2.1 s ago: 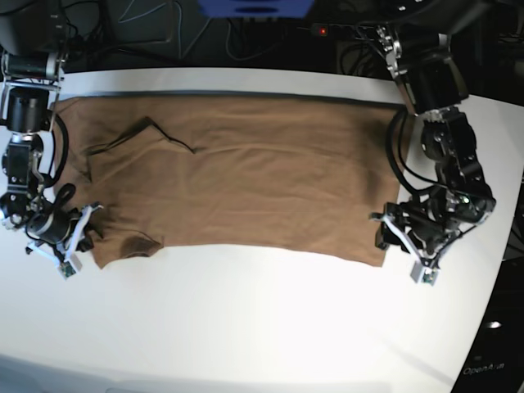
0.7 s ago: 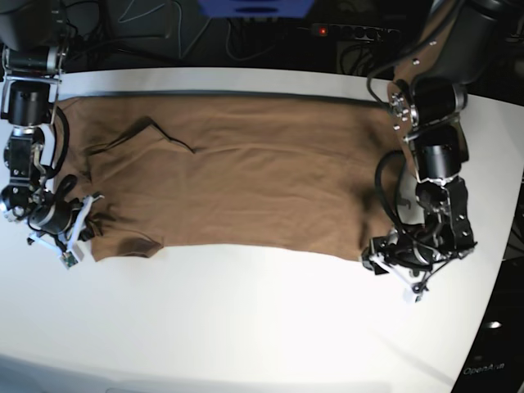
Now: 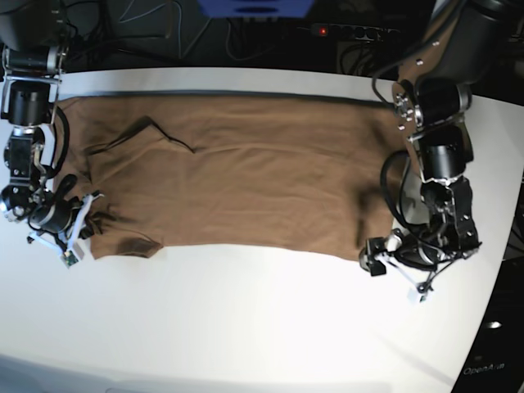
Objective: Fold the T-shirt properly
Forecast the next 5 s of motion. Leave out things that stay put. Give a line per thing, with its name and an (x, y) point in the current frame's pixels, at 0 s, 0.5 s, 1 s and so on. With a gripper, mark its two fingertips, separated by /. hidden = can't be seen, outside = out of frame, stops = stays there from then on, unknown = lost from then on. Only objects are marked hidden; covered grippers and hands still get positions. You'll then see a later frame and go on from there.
brown T-shirt: (231, 174) (231, 174) (231, 174) (231, 174) (231, 174) (231, 174) (232, 175) (232, 173) (231, 166) (228, 156) (225, 147)
robot's left gripper: (397, 256)/(364, 259) (395, 260)/(362, 263) (393, 256)/(360, 258) (380, 255)/(360, 256) (374, 254)/(364, 254) (370, 252)/(367, 253) (380, 279)/(378, 279) (383, 249)/(381, 249) (385, 230)/(382, 230) (394, 216)/(391, 216) (397, 189)/(395, 188)
robot's right gripper: (89, 234)/(88, 235) (89, 234)/(88, 235) (89, 234)/(88, 235) (89, 235)/(88, 235) (89, 236)/(88, 236) (89, 235)/(88, 236) (90, 234)/(89, 235) (95, 218)/(94, 219) (80, 204)/(79, 204) (60, 188)/(59, 188) (49, 161)/(48, 161)

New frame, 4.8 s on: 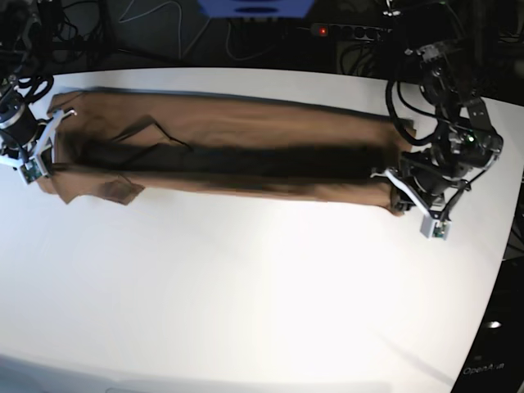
robot's left gripper: (397, 203)/(395, 202) (398, 177)/(395, 176) (394, 162)/(392, 161) (397, 158)/(395, 158) (398, 157)/(395, 156) (405, 158)/(387, 154) stops
robot's right gripper: (47, 175)/(46, 176) (59, 144)/(57, 145) (59, 145)/(57, 145) (57, 155)/(56, 156) (42, 175)/(33, 178) (68, 164)/(52, 168) (73, 163)/(58, 168) (77, 164)/(74, 165) (80, 152)/(77, 153) (67, 140)/(58, 142) (58, 154)/(48, 156)

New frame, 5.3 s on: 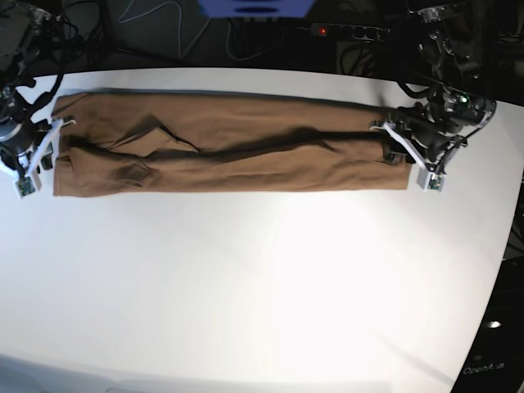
robot's right gripper: (49, 165)/(40, 169) (59, 172)/(50, 176) (80, 159)/(53, 165) (82, 164)/(55, 170) (88, 162)/(61, 167) (84, 157)/(68, 160) (100, 155)/(86, 158) (96, 147)/(93, 147) (96, 135)/(94, 136) (97, 106)/(94, 107) (79, 93)/(77, 93)

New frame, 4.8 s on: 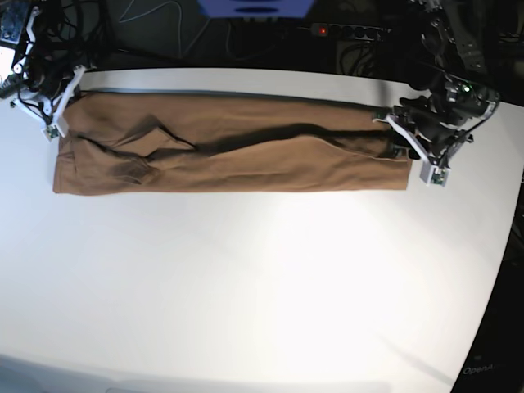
brown T-shirt: (228, 143) (228, 143) (218, 138) (211, 136) (205, 135) (202, 141) (199, 147) (206, 148) (213, 150) (223, 149) (224, 149)
robot's left gripper: (408, 154)/(390, 149) (421, 155)/(375, 142) (402, 158)/(399, 157) (402, 159)/(399, 158) (373, 153)/(370, 152) (364, 155)/(362, 155) (363, 166)/(361, 166) (388, 165)/(386, 165) (391, 170)/(388, 170) (400, 166)/(398, 165) (421, 188)/(417, 186)
robot's right gripper: (79, 94)/(77, 95) (79, 92)/(77, 93) (60, 92)/(59, 93) (55, 93)/(54, 93) (54, 95)/(53, 95) (61, 108)/(60, 108) (47, 120)/(46, 120) (42, 141)/(41, 141) (64, 147)/(64, 147) (72, 144)/(72, 144) (73, 144)/(72, 144)

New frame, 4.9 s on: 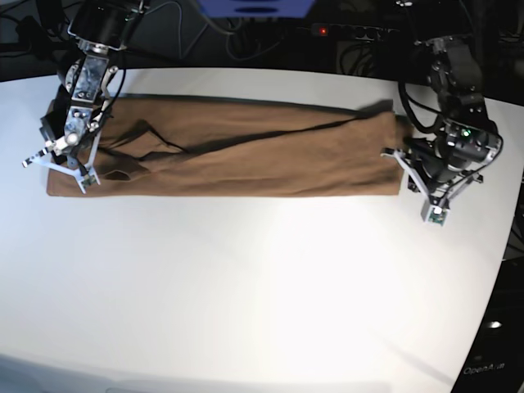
robot's left gripper: (415, 184)/(413, 183) (444, 169)/(419, 159) (459, 145)/(430, 137) (481, 138)/(453, 135) (445, 165)/(416, 158) (415, 169)/(390, 166) (411, 165)/(386, 162) (401, 165)/(377, 162) (401, 159)/(377, 155) (392, 155)/(390, 154) (372, 156)/(369, 155)

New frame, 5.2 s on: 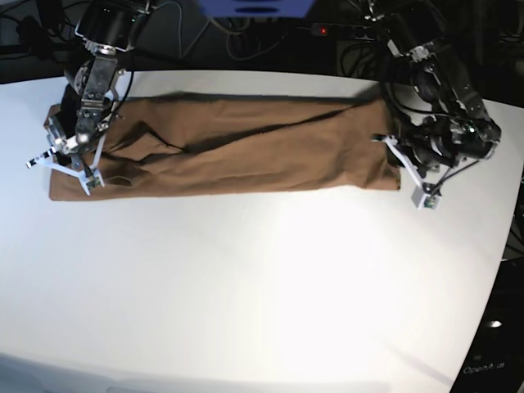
brown T-shirt: (222, 147) (213, 151) (195, 151) (185, 150) (181, 150) (181, 150) (178, 150) (176, 150) (174, 150) stops
robot's left gripper: (395, 156)/(392, 155) (368, 176)/(365, 175) (320, 187)/(316, 184) (268, 175)/(265, 173) (255, 155)/(252, 153) (253, 166)/(250, 164) (243, 174)/(239, 172) (219, 180)/(216, 177) (209, 170)/(206, 168) (225, 187)/(183, 157) (220, 182)/(181, 154)

